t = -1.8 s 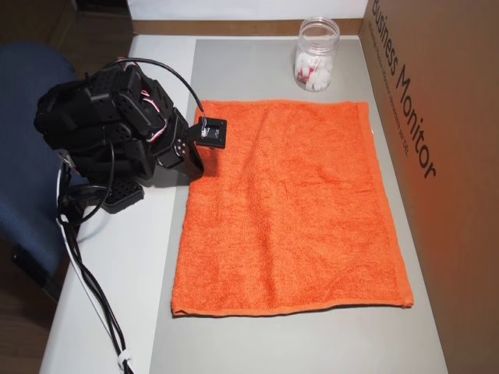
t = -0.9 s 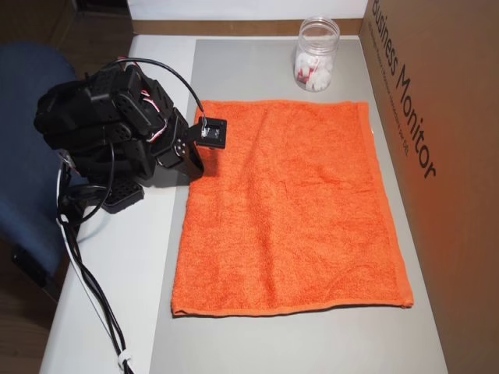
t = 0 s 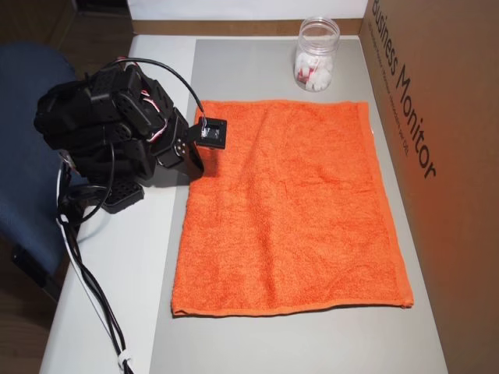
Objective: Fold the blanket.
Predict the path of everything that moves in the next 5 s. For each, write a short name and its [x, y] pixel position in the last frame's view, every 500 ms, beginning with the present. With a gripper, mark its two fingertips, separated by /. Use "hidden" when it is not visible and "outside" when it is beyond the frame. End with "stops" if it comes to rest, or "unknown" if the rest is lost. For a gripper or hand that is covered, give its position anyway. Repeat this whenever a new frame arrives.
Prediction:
black robot gripper: [197, 178]/[202, 175] [198, 176]/[202, 172] [198, 174]/[202, 169] [202, 164]/[207, 159] [205, 164]/[210, 159] [193, 189]/[199, 185] [174, 215]/[181, 211] [144, 240]/[166, 237] [131, 264]/[160, 261] [131, 290]/[164, 288] [144, 302]/[176, 296]

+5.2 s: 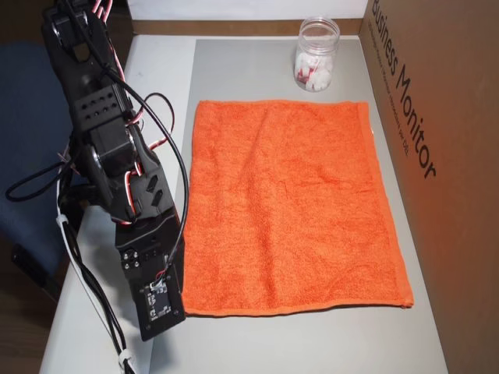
orange towel: [288, 210] [288, 210] [288, 210] [288, 210] [288, 210] [288, 210] [288, 210] [288, 210] [291, 209] [294, 208] [298, 205]
black robot gripper: [150, 302]/[181, 294] [158, 315]/[188, 302] [159, 316]/[189, 302] [161, 315]/[192, 299] [166, 321]/[194, 303] [169, 320]/[189, 307] [180, 312]/[186, 308] [181, 312]/[186, 308] [193, 293]/[198, 288] [206, 273]/[211, 269] [228, 248]/[234, 242]

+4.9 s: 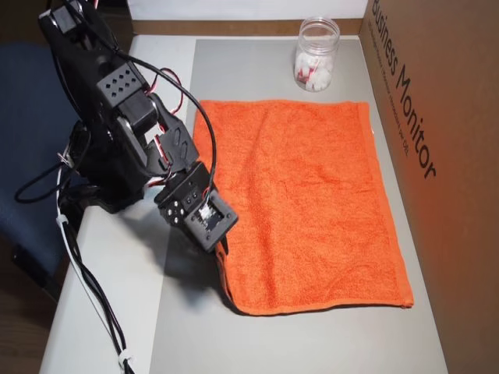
orange towel: [297, 206] [303, 202] [308, 196] [313, 189] [316, 184] [318, 175] [319, 172] [321, 166] [324, 161] [326, 153] [325, 154]
black robot gripper: [221, 258]/[228, 253] [256, 209]/[260, 197] [275, 169]/[277, 158] [287, 129]/[287, 118] [305, 106]/[304, 95] [327, 79]/[325, 68] [339, 74]/[337, 64] [352, 61]/[350, 51] [359, 50]/[356, 41] [367, 45]/[363, 37] [362, 56]/[358, 48]

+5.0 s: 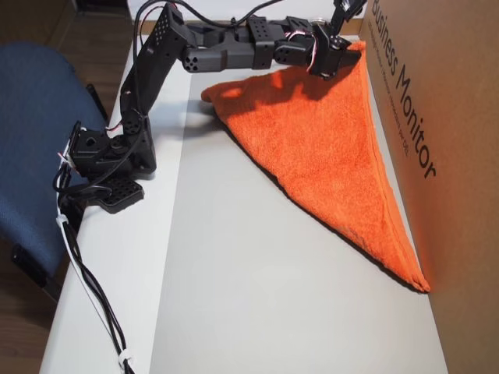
orange towel: [325, 154] [326, 158] [326, 162] stops
black robot gripper: [362, 56]/[358, 48] [361, 72]/[357, 65] [357, 87]/[354, 80] [357, 97]/[354, 90] [357, 97]/[354, 90] [363, 108]/[353, 89] [352, 93]/[345, 75] [354, 75]/[345, 59] [347, 70]/[338, 55] [334, 60]/[325, 44] [320, 53]/[310, 39]

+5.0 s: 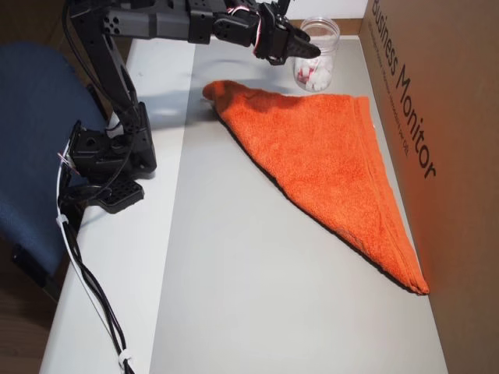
black robot gripper: [320, 53]/[310, 39] [305, 42]/[292, 41] [283, 46]/[269, 54] [254, 67]/[238, 73] [230, 81]/[214, 87] [217, 89]/[199, 96] [219, 93]/[202, 98] [221, 100]/[204, 104] [221, 105]/[205, 110] [218, 103]/[203, 109] [219, 98]/[204, 104]

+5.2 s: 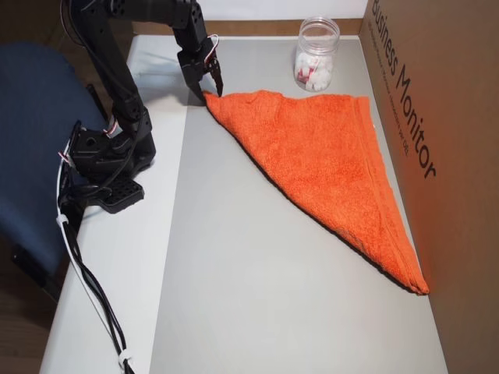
orange towel: [327, 168] [327, 169] [327, 169] [328, 167] [328, 164] [319, 158] [315, 155] [318, 155] [325, 161] [338, 182] [346, 195]
black robot gripper: [220, 97]/[204, 102] [215, 105]/[205, 108] [214, 105]/[208, 108] [225, 87]/[219, 88] [230, 59]/[225, 60] [224, 38]/[219, 40] [234, 20]/[230, 23] [262, 6]/[258, 8] [307, 15]/[302, 15] [351, 70]/[347, 65] [377, 104]/[374, 94]

